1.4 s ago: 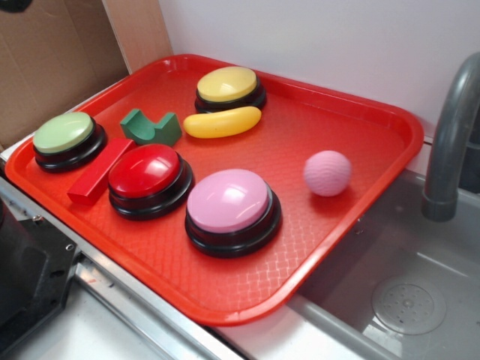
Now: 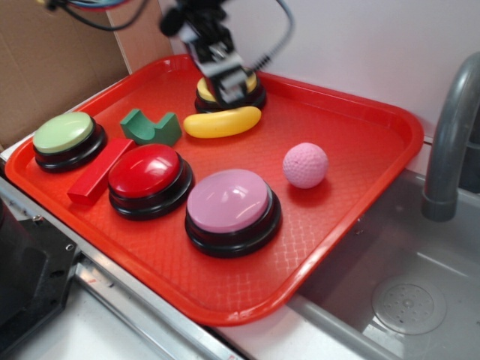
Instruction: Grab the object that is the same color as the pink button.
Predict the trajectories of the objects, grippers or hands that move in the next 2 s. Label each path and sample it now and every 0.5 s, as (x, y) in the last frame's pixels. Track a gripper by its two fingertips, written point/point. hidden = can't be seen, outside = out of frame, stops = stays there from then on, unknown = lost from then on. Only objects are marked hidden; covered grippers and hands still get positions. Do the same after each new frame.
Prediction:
pink golf ball: (305, 165) (318, 172) (332, 180) (339, 184) (342, 185)
robot's right gripper: (218, 77)/(238, 103) (285, 125)/(302, 158) (316, 154)/(328, 189) (342, 172)/(349, 202) (336, 165)/(342, 190)

